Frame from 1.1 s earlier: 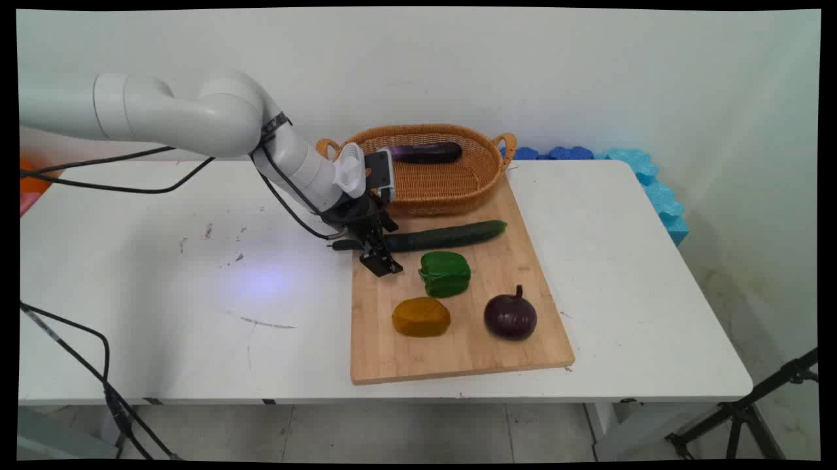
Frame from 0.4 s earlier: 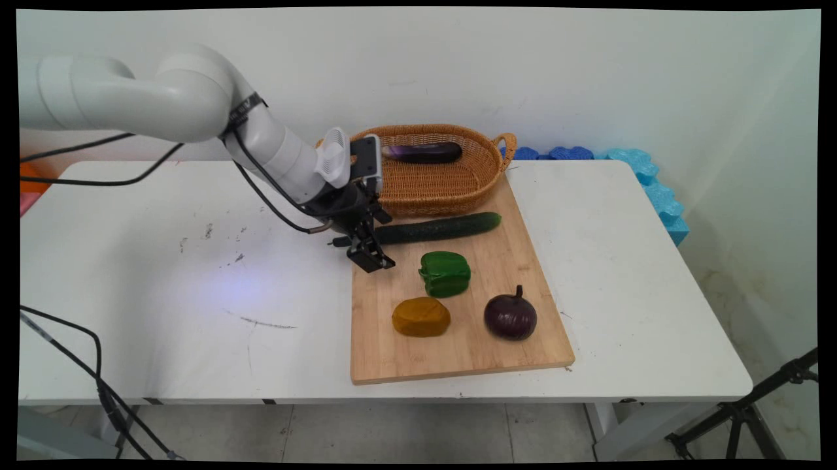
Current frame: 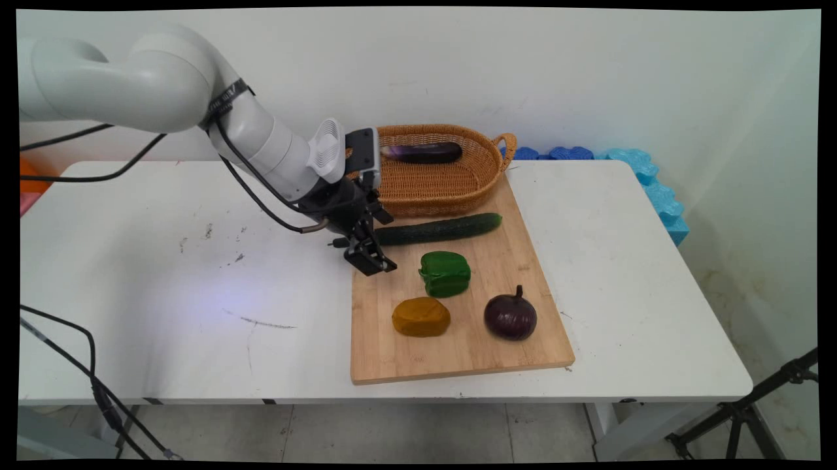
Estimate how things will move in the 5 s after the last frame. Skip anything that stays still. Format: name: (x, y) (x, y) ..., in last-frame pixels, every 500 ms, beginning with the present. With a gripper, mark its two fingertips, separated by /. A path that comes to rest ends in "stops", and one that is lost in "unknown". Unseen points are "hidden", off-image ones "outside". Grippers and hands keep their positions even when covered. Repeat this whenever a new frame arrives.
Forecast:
green bell pepper: (445, 274) (445, 274) (445, 274) (445, 274) (445, 274) (447, 272) (454, 252) (460, 213) (456, 171) (450, 153) (449, 151)
black robot gripper: (394, 268)/(391, 221) (412, 272)/(406, 226) (425, 280)/(420, 234) (436, 289)/(433, 244) (443, 292)/(439, 251) (447, 287)/(442, 251) (454, 266)/(449, 231) (460, 226)/(455, 192) (456, 184)/(452, 152) (451, 165)/(447, 137) (450, 163)/(446, 136)

